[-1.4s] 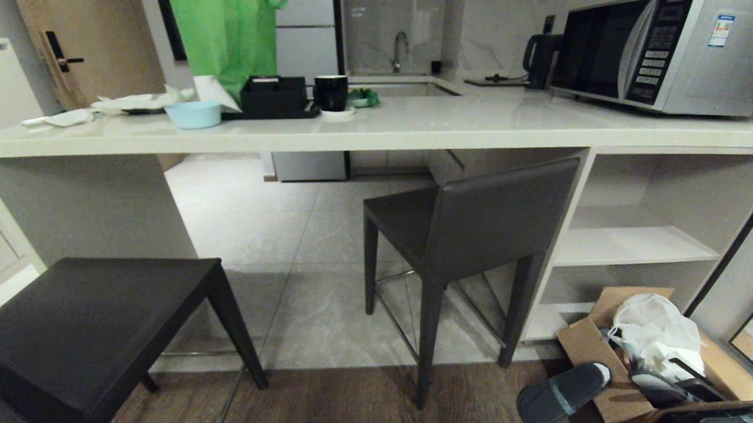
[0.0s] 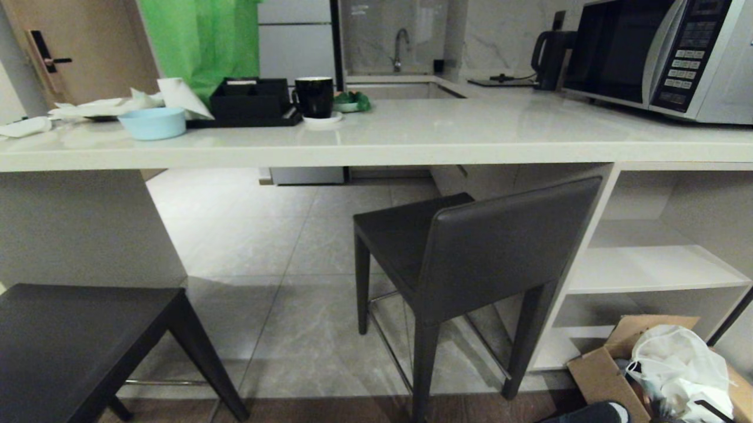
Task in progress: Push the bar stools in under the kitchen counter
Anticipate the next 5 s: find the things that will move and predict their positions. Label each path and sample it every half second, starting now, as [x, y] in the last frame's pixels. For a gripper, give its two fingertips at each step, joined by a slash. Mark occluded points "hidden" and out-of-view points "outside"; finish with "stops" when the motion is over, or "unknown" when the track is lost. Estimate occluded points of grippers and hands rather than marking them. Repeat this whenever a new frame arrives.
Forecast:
dark gray bar stool: [473, 270] [456, 273] [440, 275] [437, 281] stops
dark gray bar stool: [85, 355] [73, 357] [61, 359] [53, 363] stops
robot's left gripper: outside outside outside outside outside outside outside outside [82, 262]/[155, 276] [271, 255]/[328, 270] [328, 281]/[387, 304]
robot's right gripper: outside outside outside outside outside outside outside outside [712, 312]/outside [561, 264]/[584, 229] [550, 272]/[564, 240]

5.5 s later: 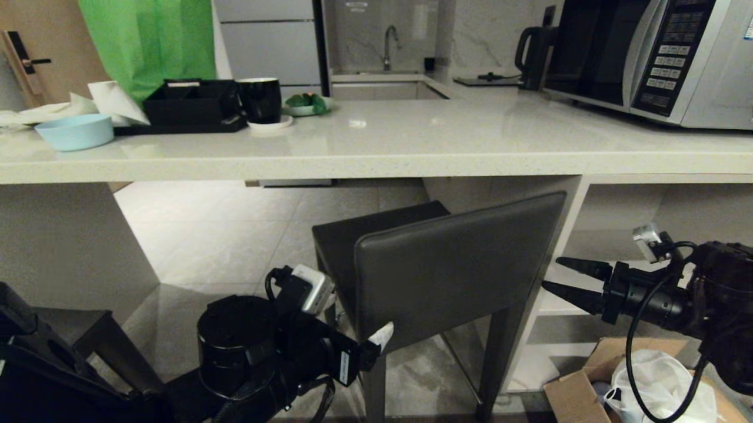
dark gray bar stool: [440, 286] [440, 286] [440, 286] [427, 287] [401, 292] [377, 295] [369, 296] [369, 296] [369, 296] [361, 293] [355, 291]
robot's left gripper: [346, 288]/[404, 318] [357, 287]/[417, 317] [362, 290]/[422, 320] [358, 284]/[416, 310] [322, 268]/[376, 283] [266, 251]/[317, 256] [260, 266]/[305, 275] [255, 272]/[293, 287] [238, 252]/[266, 272] [261, 247]/[281, 270] [272, 246]/[295, 270]
robot's right gripper: [548, 272]/[563, 247] [540, 267]/[554, 243] [540, 257]/[554, 234] [522, 266]/[528, 236] [503, 293]/[505, 256] [498, 315]/[492, 267] [511, 286]/[509, 248] [496, 292]/[496, 255] [487, 289]/[488, 255] [475, 284]/[476, 250] [451, 279]/[459, 251]

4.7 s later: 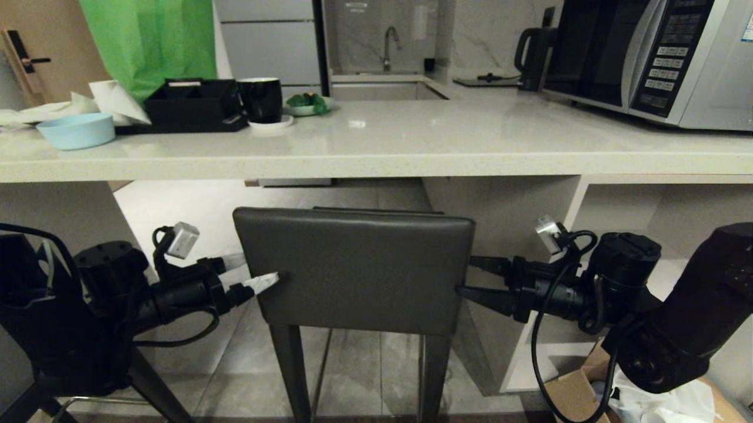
dark gray bar stool: [355, 291] [355, 291] [355, 291] [354, 291] [353, 291] [352, 294] [350, 296] [349, 300] stops
dark gray bar stool: [49, 367] [49, 367] [50, 366] [51, 365] [52, 364] [67, 348] [81, 329] [92, 314] [102, 304] stops
robot's left gripper: [269, 244]/[289, 267] [272, 252]/[295, 276] [272, 246]/[295, 269] [279, 259]/[306, 281] [280, 259]/[307, 283] [280, 259]/[308, 284] [278, 259]/[306, 284] [276, 259]/[304, 286] [274, 258]/[303, 288] [264, 262]/[293, 290] [220, 272]/[254, 294]
robot's right gripper: [458, 281]/[463, 250] [453, 281]/[462, 254] [449, 276]/[461, 252] [439, 281]/[451, 255] [436, 282]/[448, 255] [431, 283]/[444, 256] [430, 287]/[443, 259] [431, 292]/[443, 261] [432, 288]/[445, 257] [442, 292]/[455, 262] [499, 286]/[515, 263]

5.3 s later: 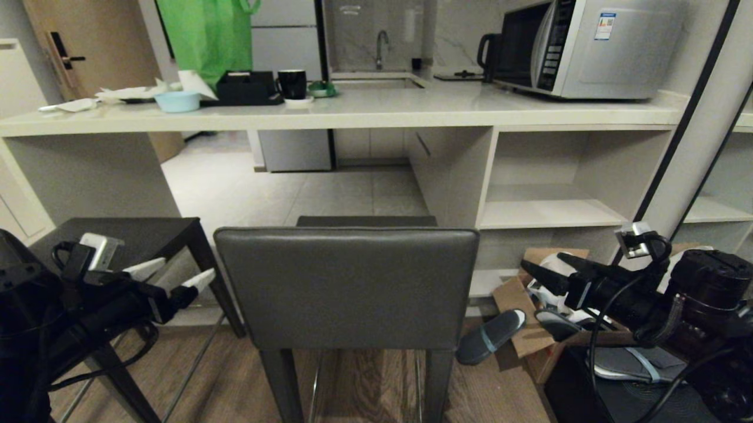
robot's left gripper: [176, 248]/[223, 260] [141, 212]/[204, 211] [156, 206]/[177, 205] [168, 197]/[170, 197] [117, 184]/[120, 184] [22, 179]/[25, 179] outside outside outside outside outside
robot's right gripper: [527, 250]/[564, 241] [583, 191]/[646, 193] [621, 180]/[653, 182] [640, 176]/[642, 176] [696, 145]/[698, 145] outside outside outside outside outside outside

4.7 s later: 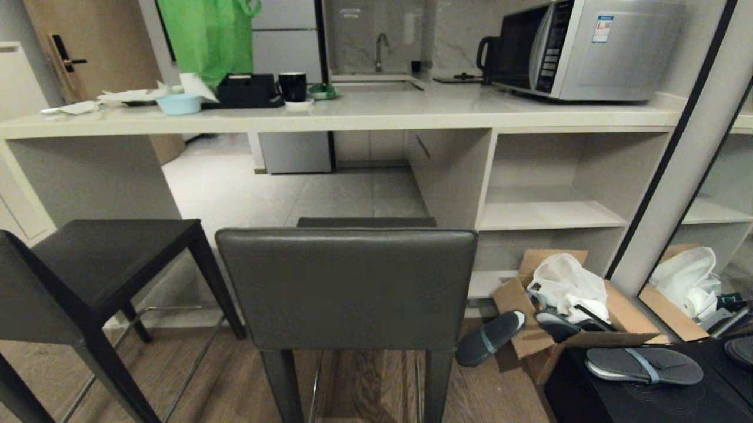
dark gray bar stool: [349, 305] [370, 303] [390, 301] [447, 300] [499, 299] [544, 298] [588, 298] [620, 297] [636, 295] [643, 293] [646, 293]
dark gray bar stool: [104, 302] [106, 301] [108, 300] [121, 300] [141, 300] [172, 300] [207, 301] [251, 302] [306, 303] [334, 303] [341, 303]

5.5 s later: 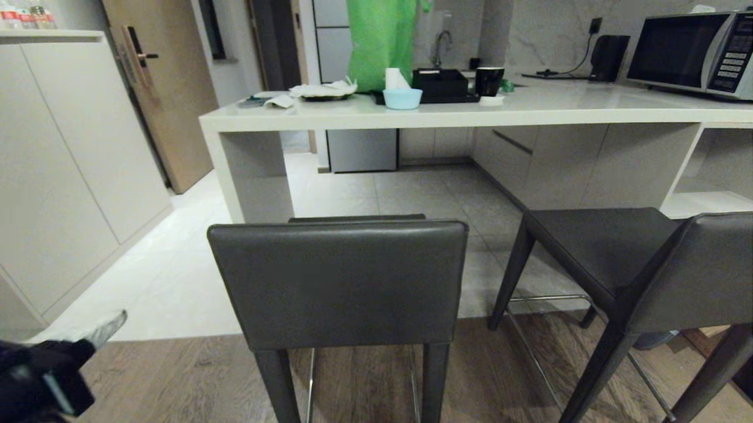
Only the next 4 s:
dark gray bar stool: [646, 293] [646, 293] [646, 293] [646, 293] [647, 294] [652, 304] [659, 322] [665, 347] [668, 349]
dark gray bar stool: [341, 303] [341, 303] [341, 303] [341, 303] [341, 304] [342, 308] [337, 316] [325, 325] [329, 324]
robot's left gripper: [131, 300]/[133, 300] [196, 264]/[197, 264] [216, 261]/[217, 261] [240, 264]/[242, 265] [238, 265]/[239, 265] [237, 264]/[239, 264] [238, 264]/[239, 265] [238, 265]/[240, 265] [202, 294]/[203, 294]
robot's right gripper: outside [598, 261]/[599, 261] [503, 241]/[504, 241] [475, 255]/[476, 254] [470, 250]/[471, 249] [468, 252]/[469, 252] [468, 252]/[469, 251] [468, 255]/[469, 255] [481, 256]/[482, 255]

